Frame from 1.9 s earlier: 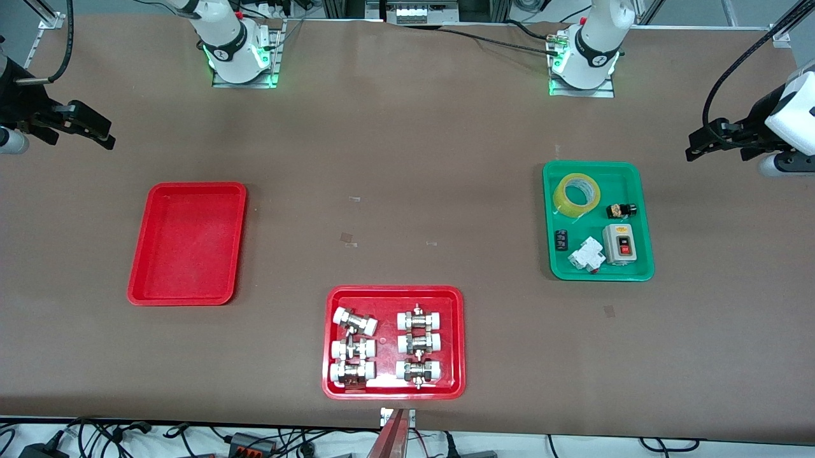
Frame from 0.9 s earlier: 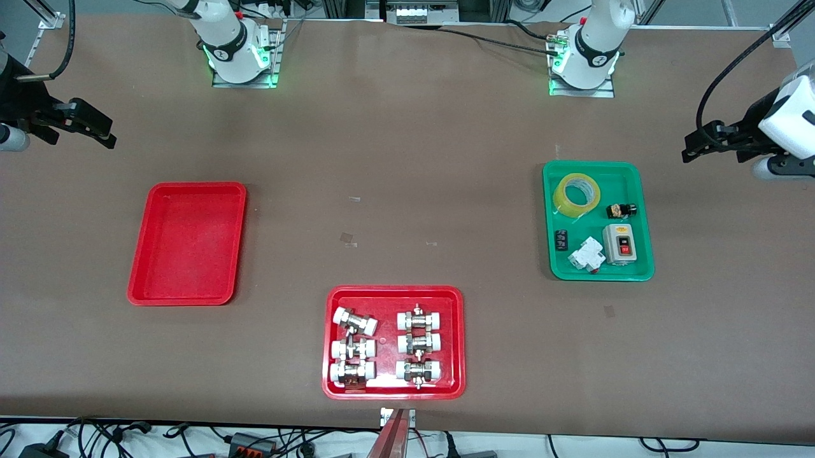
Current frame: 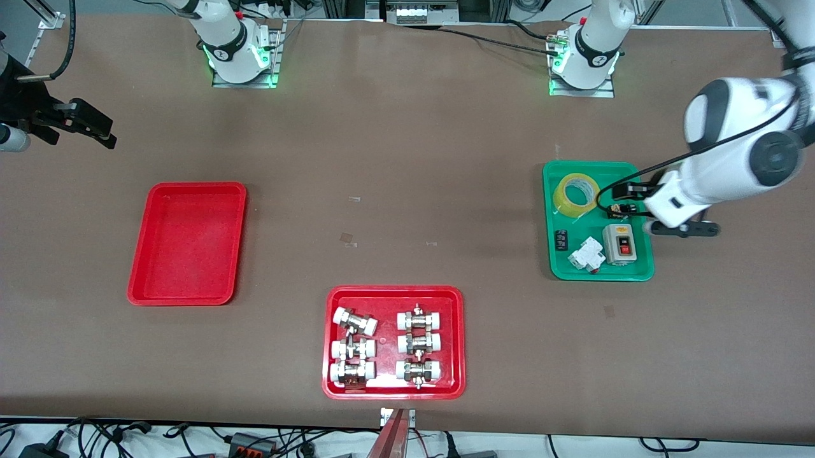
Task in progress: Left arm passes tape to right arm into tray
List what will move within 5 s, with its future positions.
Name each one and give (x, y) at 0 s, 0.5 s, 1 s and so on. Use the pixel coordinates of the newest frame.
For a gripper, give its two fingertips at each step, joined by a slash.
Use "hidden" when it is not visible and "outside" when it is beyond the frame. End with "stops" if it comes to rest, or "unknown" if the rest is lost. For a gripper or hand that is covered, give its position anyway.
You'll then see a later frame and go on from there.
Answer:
yellow tape roll: (577, 195) (577, 195) (577, 195) (577, 195) (577, 194) (578, 194) (576, 183) (547, 160) (434, 183) (352, 205) (320, 218)
robot's left gripper: (616, 197)/(656, 198) (584, 194)/(618, 195) (577, 193)/(610, 194) (577, 195)/(605, 195) (584, 197)/(595, 197) (587, 196)/(594, 196) (604, 189)/(612, 189) (571, 157)/(581, 159) (457, 181)/(465, 180) (355, 194)/(360, 189) (322, 207)/(324, 199)
robot's right gripper: (58, 140)/(111, 144) (58, 140)/(111, 144) (58, 140)/(111, 144) (58, 140)/(111, 144) (58, 140)/(111, 144) (59, 140)/(111, 143) (59, 140)/(111, 144) (64, 143)/(116, 147) (94, 145)/(141, 147) (152, 157)/(186, 148) (212, 191)/(234, 178)

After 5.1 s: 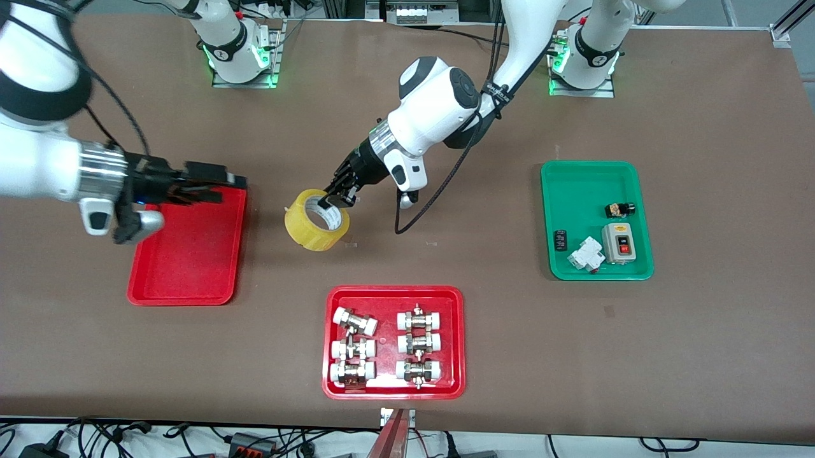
yellow tape roll: (316, 220) (316, 219) (316, 219) (317, 220) (317, 224) (307, 229) (274, 228) (230, 225) (203, 227) (206, 233) (208, 239)
robot's left gripper: (320, 205)/(321, 198) (319, 205)/(321, 198) (319, 204)/(320, 197) (320, 205)/(321, 198) (320, 210)/(322, 200) (373, 266)/(385, 239) (486, 242)/(518, 232) (603, 186)/(651, 184) (618, 165)/(667, 162) (604, 151)/(651, 149) (603, 141)/(650, 139)
robot's right gripper: (225, 198)/(247, 185) (275, 223)/(301, 209) (285, 236)/(311, 221) (297, 235)/(314, 225) (298, 236)/(313, 226) (296, 239)/(311, 229) (225, 236)/(237, 228) (185, 233)/(192, 223) (187, 235)/(193, 222) (164, 251)/(182, 226) (124, 242)/(156, 217)

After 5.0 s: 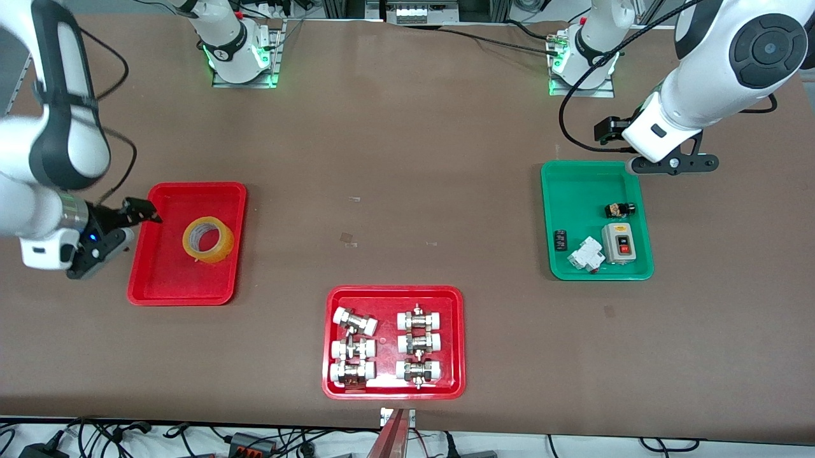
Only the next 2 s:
robot's left gripper: (603, 140)/(650, 138) (609, 158)/(655, 157) (633, 177)/(679, 176) (639, 182)/(684, 180) (671, 175)/(718, 171)
robot's right gripper: (127, 246)/(158, 220) (104, 179)/(150, 169) (79, 137)/(131, 133) (53, 139)/(109, 136) (55, 134)/(109, 133)

